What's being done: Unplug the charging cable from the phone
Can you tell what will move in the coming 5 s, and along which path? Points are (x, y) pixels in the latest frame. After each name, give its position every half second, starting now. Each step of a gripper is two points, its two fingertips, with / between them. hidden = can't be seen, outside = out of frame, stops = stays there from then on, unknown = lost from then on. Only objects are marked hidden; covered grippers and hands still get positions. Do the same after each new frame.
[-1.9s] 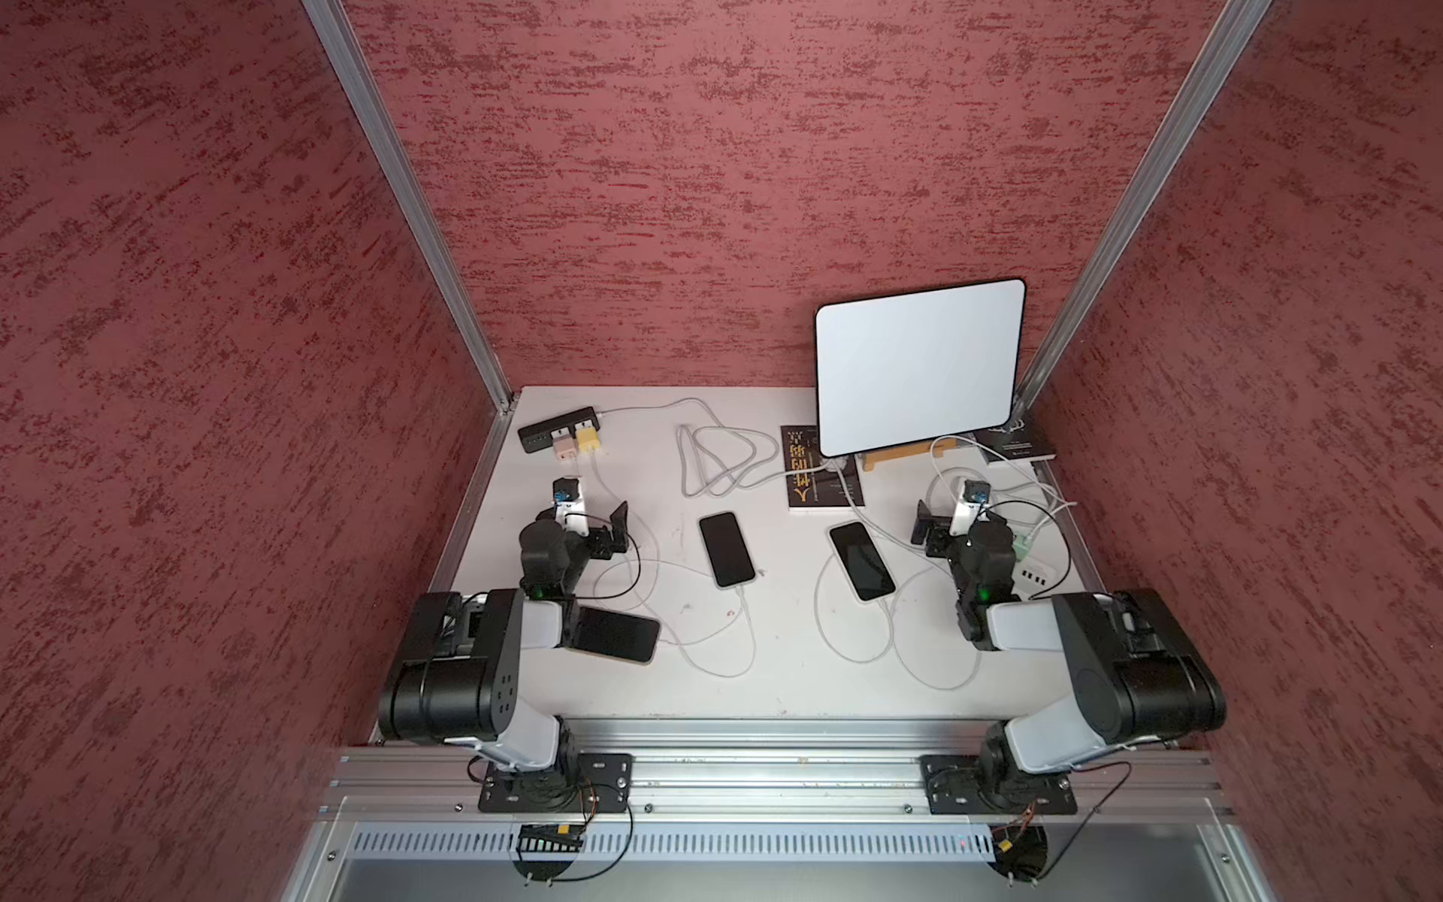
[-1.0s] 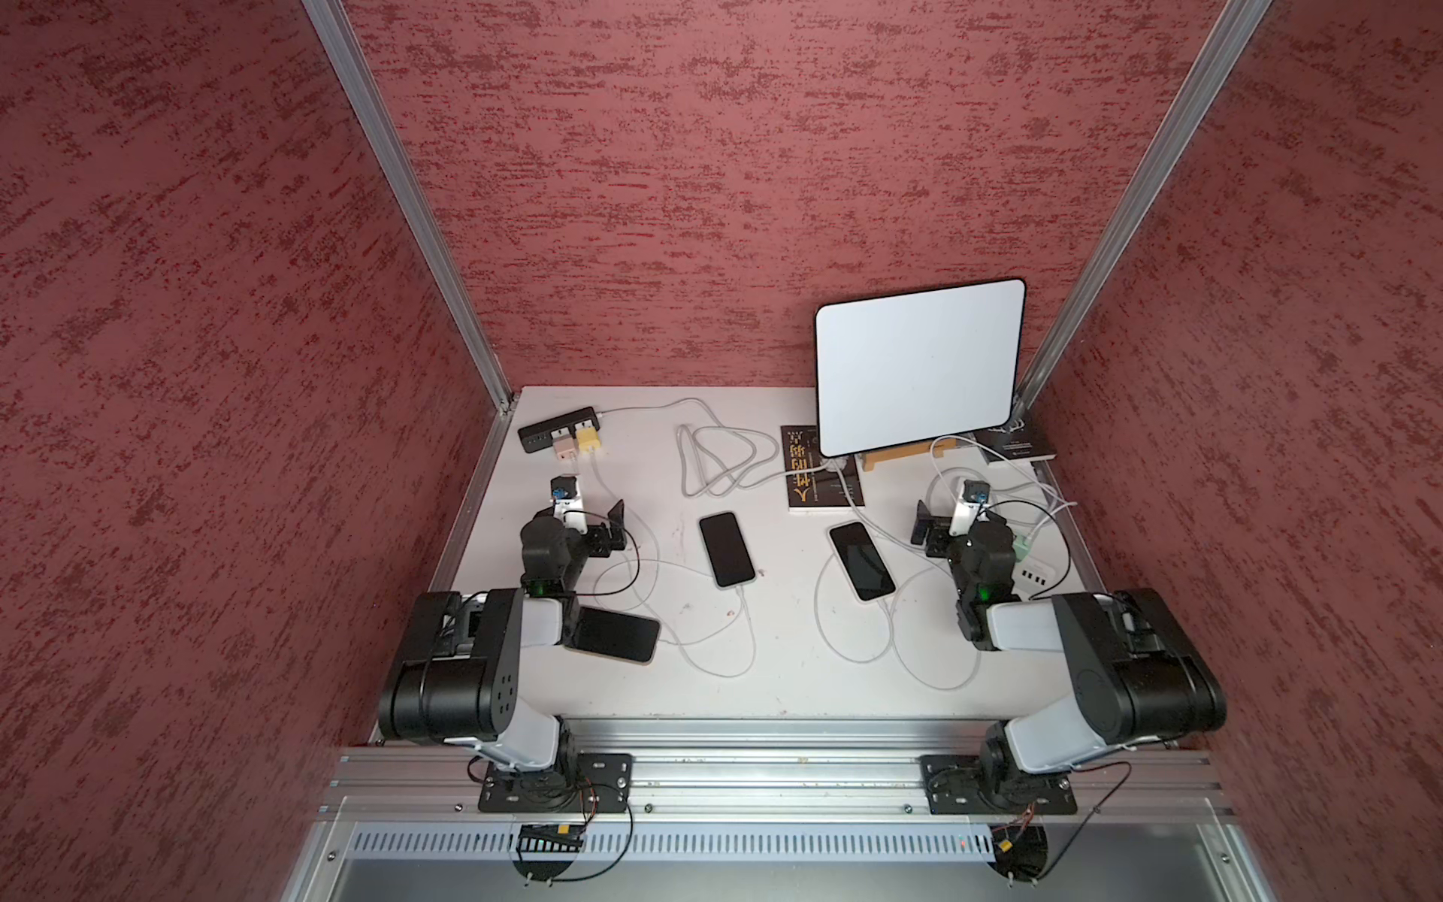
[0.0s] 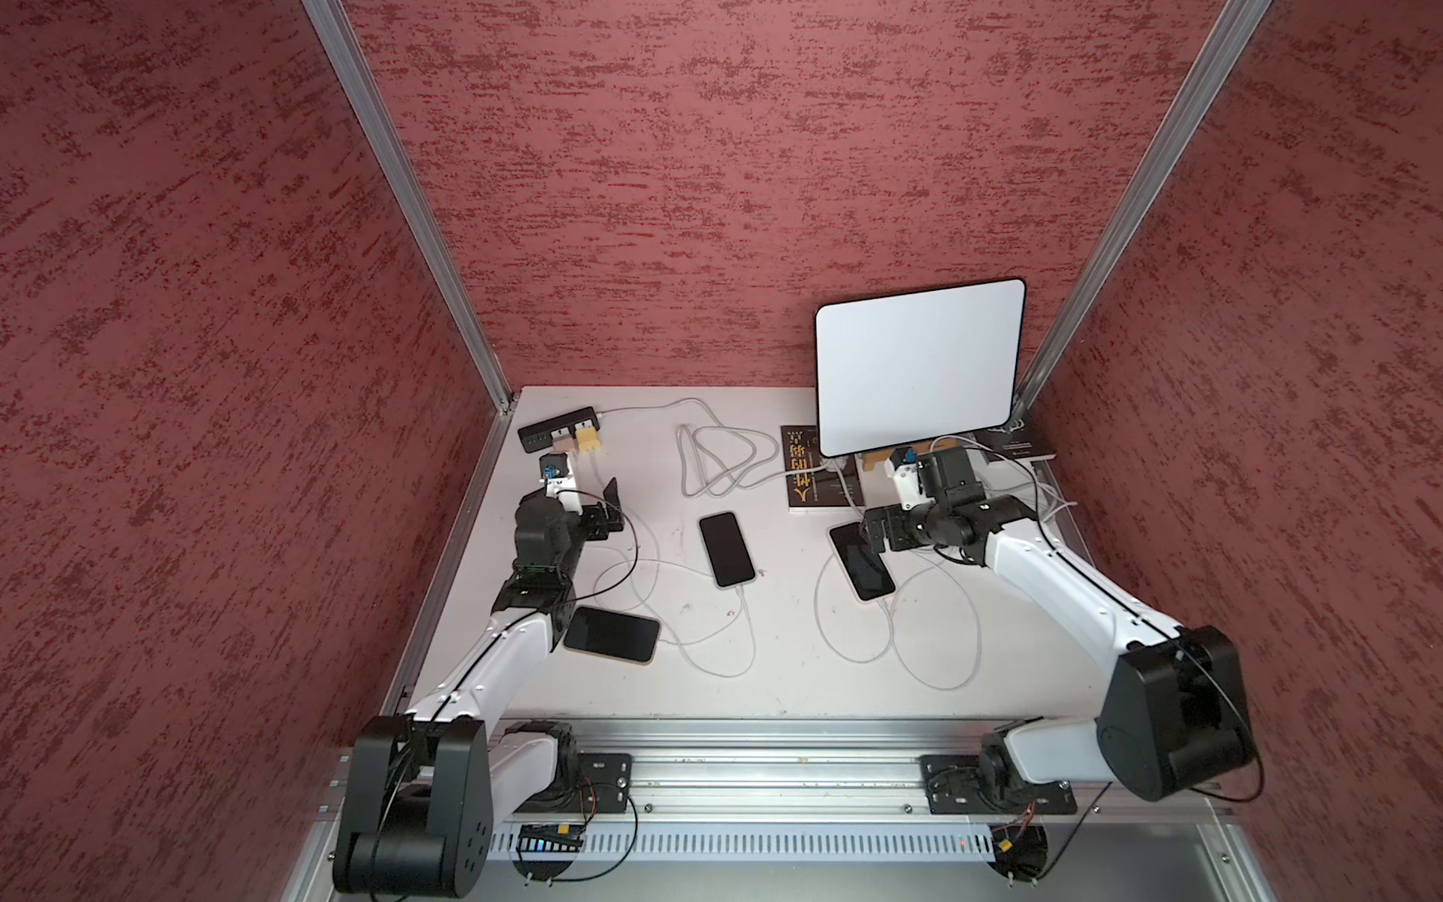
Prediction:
phone with pale pink case: (861, 559) (861, 559) (861, 559) (861, 559) (859, 559) (855, 555) (855, 555) (855, 555) (855, 555) (850, 545) (821, 531)
robot's left gripper: (558, 485)/(615, 482) (564, 491)/(620, 488) (564, 492)/(620, 489) (564, 491)/(620, 488) (563, 491)/(619, 488) (572, 483)/(627, 480) (580, 485)/(633, 484) (581, 487)/(635, 486) (581, 486)/(634, 485) (582, 486)/(636, 484) (610, 480)/(661, 478)
robot's right gripper: (861, 530)/(910, 521) (848, 575)/(896, 558) (837, 581)/(882, 562) (841, 578)/(881, 562) (844, 575)/(879, 561) (827, 539)/(849, 532) (824, 552)/(871, 537) (829, 565)/(875, 550) (832, 563)/(875, 551) (836, 560)/(873, 549) (802, 529)/(836, 524)

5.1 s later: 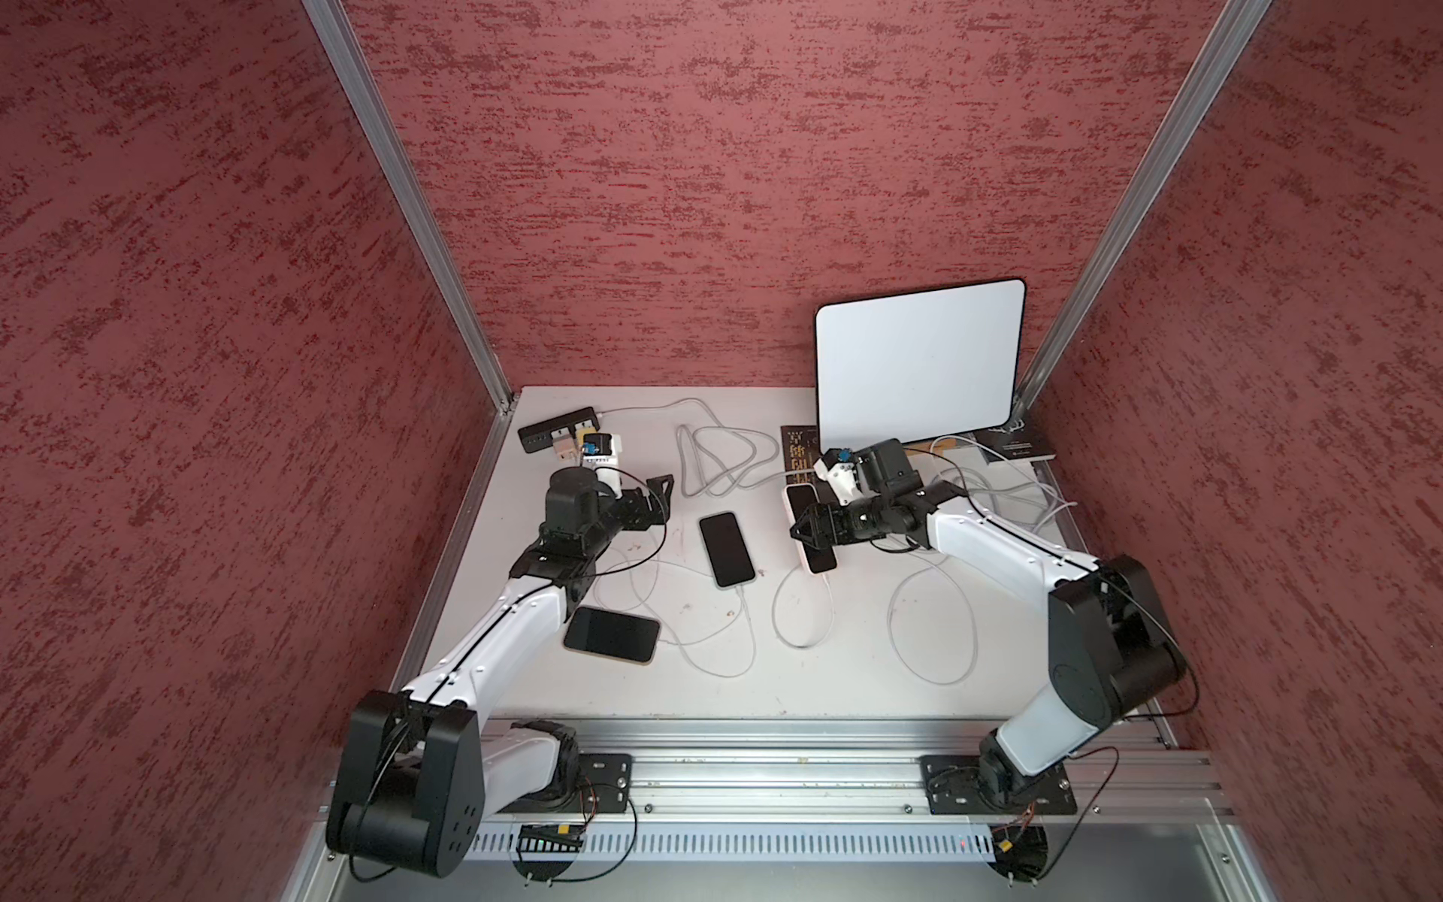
phone with pale pink case: (812, 528) (778, 522) (774, 518) (778, 514) (776, 521) (771, 528) (767, 533) (767, 534) (753, 527) (744, 523) (742, 521)
robot's left gripper: (622, 480)/(672, 479) (689, 485)/(727, 488) (731, 488)/(753, 495) (748, 501)/(769, 504) (752, 495)/(771, 504) (756, 495)/(774, 504) (762, 497)/(778, 507) (762, 498)/(776, 505) (746, 489)/(759, 497) (737, 485)/(751, 493) (735, 483)/(748, 491)
robot's right gripper: (793, 532)/(824, 528) (766, 519)/(777, 523) (772, 516)/(769, 519) (774, 514)/(767, 515) (770, 521)/(764, 521) (767, 529)/(761, 528) (762, 535)/(757, 533) (763, 538)/(759, 532) (774, 561)/(770, 543) (773, 588)/(773, 572) (766, 598)/(767, 591)

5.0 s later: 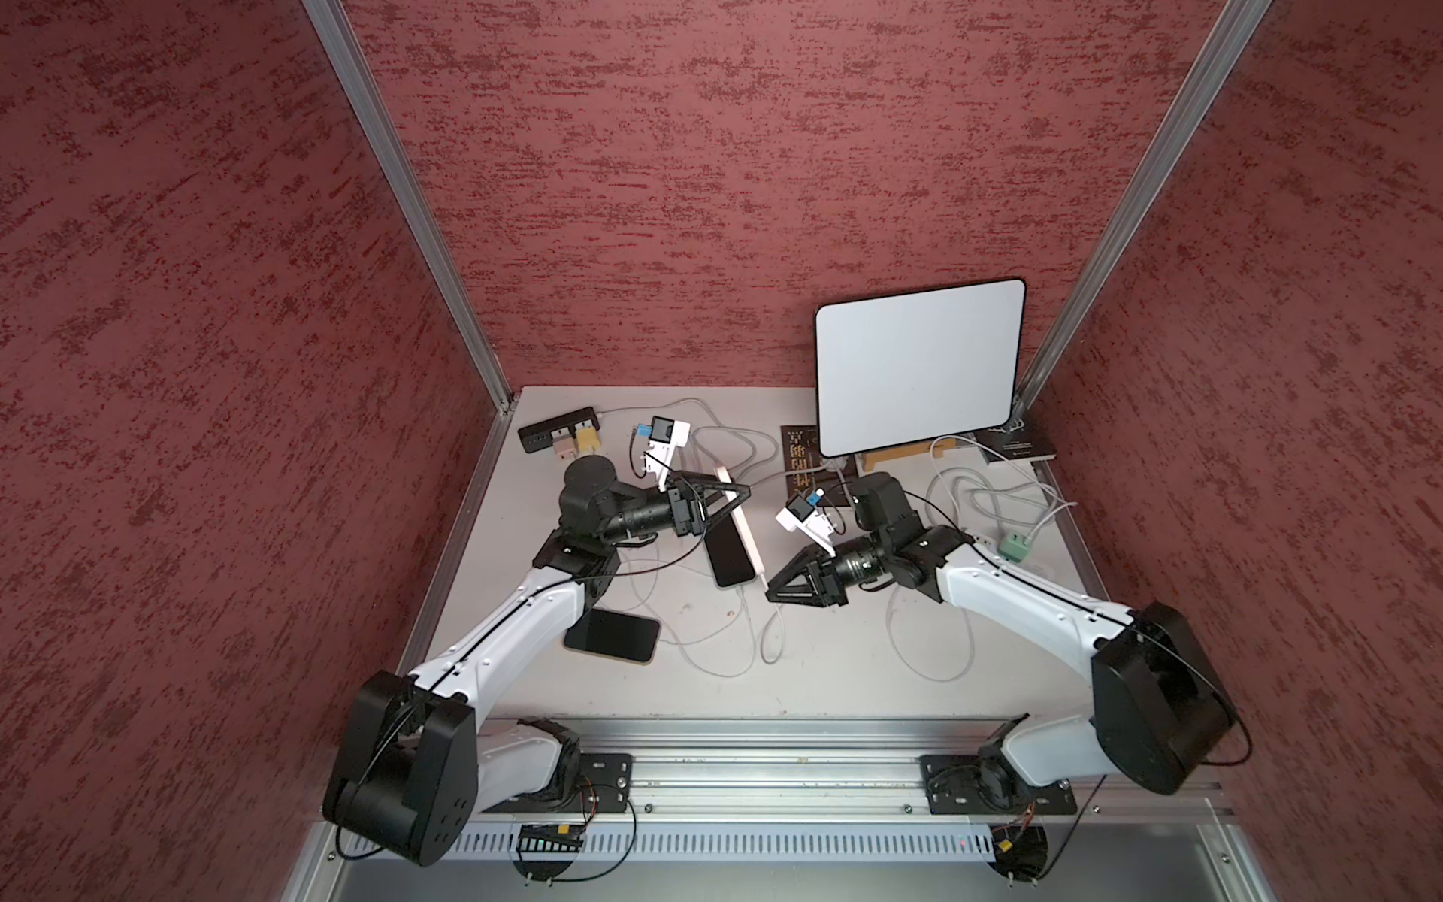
phone with pale pink case: (742, 521) (740, 519) (728, 514) (726, 514) (726, 514) (726, 514) (726, 523) (733, 534) (745, 544) stops
robot's left gripper: (735, 483)/(748, 491) (730, 482)/(744, 490) (718, 476)/(732, 482) (715, 474)/(728, 481) (715, 475)/(728, 481) (716, 477)/(729, 483) (722, 484)/(732, 493) (737, 495)/(744, 508) (749, 503)/(755, 518) stops
robot's right gripper: (766, 598)/(767, 591) (764, 598)/(764, 597) (766, 601)/(766, 600) (782, 581)/(783, 581) (829, 564)/(830, 564) (841, 566)/(863, 563) (797, 556)/(828, 546) (776, 548)/(788, 530) (755, 567)/(760, 544) (743, 579)/(748, 558) (742, 576)/(746, 558)

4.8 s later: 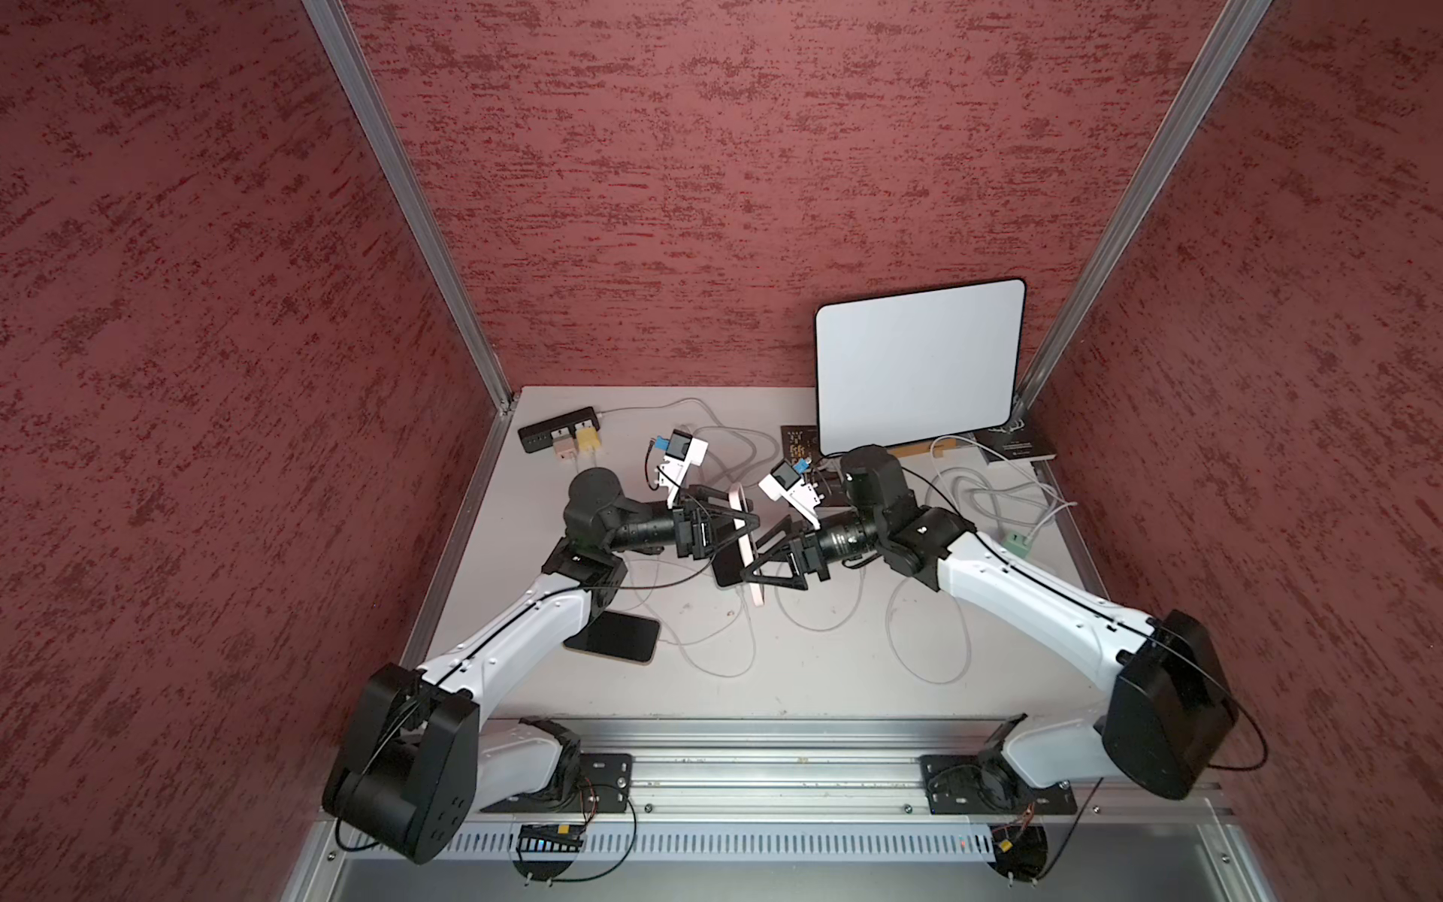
phone with pale pink case: (749, 548) (752, 553) (765, 548) (799, 556) (820, 576) stops
robot's left gripper: (753, 506)/(758, 522) (748, 501)/(758, 521) (698, 478)/(721, 484) (680, 481)/(710, 480) (672, 486)/(706, 483) (663, 491)/(700, 485) (647, 491)/(688, 482) (632, 492)/(675, 480) stops
robot's right gripper: (742, 576)/(746, 558) (743, 578)/(748, 560) (749, 573)/(770, 559) (786, 578)/(825, 566) (810, 603)/(849, 586) (810, 609)/(848, 592) (793, 586)/(840, 566) (753, 566)/(802, 548) (715, 560)/(764, 542) (702, 563)/(749, 544) (702, 566)/(749, 547)

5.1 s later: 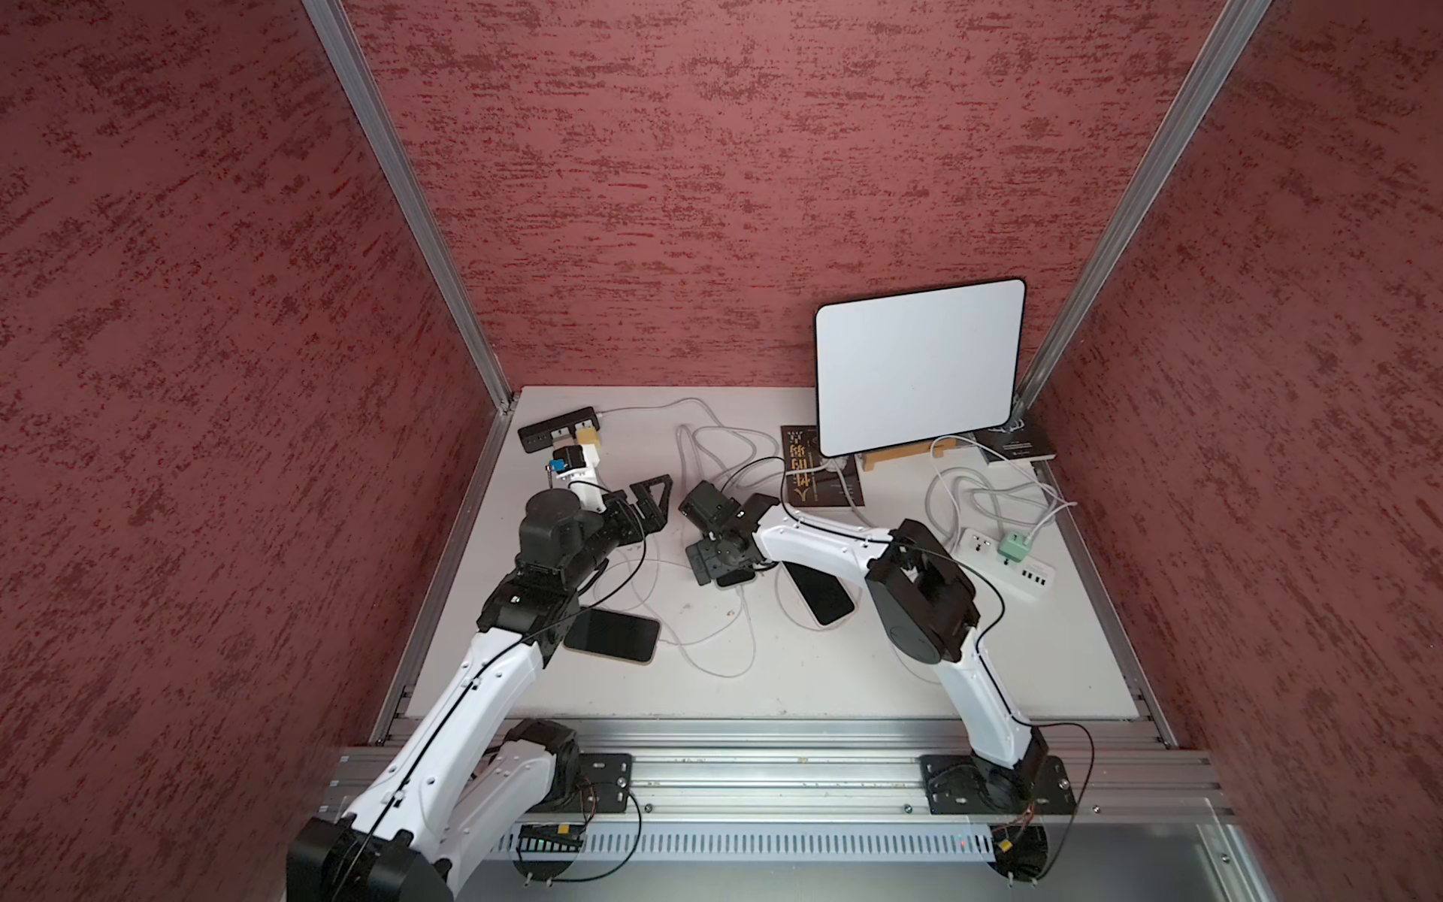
phone with light blue case: (726, 548) (724, 550) (728, 546) (738, 525) (746, 510) (751, 505) (751, 512) (752, 515) (747, 518) stops
robot's left gripper: (626, 493)/(670, 480) (624, 493)/(668, 479) (623, 492)/(667, 479) (624, 492)/(667, 478) (645, 488)/(683, 478) (696, 488)/(722, 491) (724, 498)/(746, 513) stops
robot's right gripper: (704, 566)/(749, 547) (709, 564)/(745, 548) (717, 560)/(754, 544) (726, 532)/(764, 520) (733, 523)/(760, 523) (749, 514)/(762, 514) (753, 525)/(759, 521) (753, 524)/(752, 518) (749, 529)/(745, 523) stops

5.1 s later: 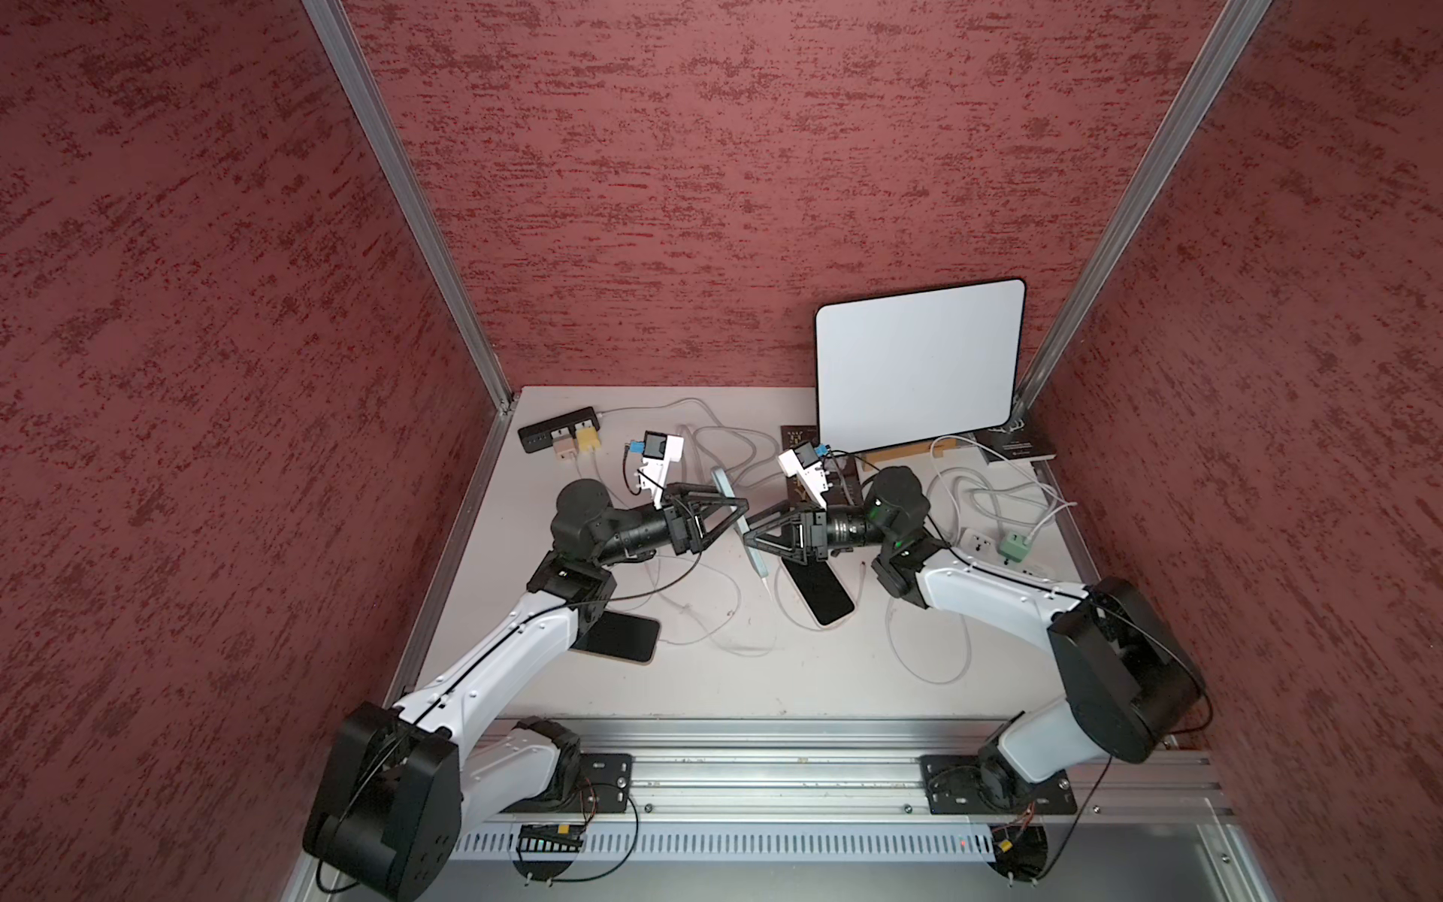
robot's right gripper: (744, 536)/(739, 527) (745, 549)/(743, 533) (756, 575)/(752, 554) (753, 585)/(752, 576) (750, 590)/(750, 589) (752, 589)/(752, 588) (758, 575)/(767, 571) (756, 557)/(778, 545) (754, 550)/(760, 532) (742, 566)/(742, 544) (733, 566)/(735, 546)

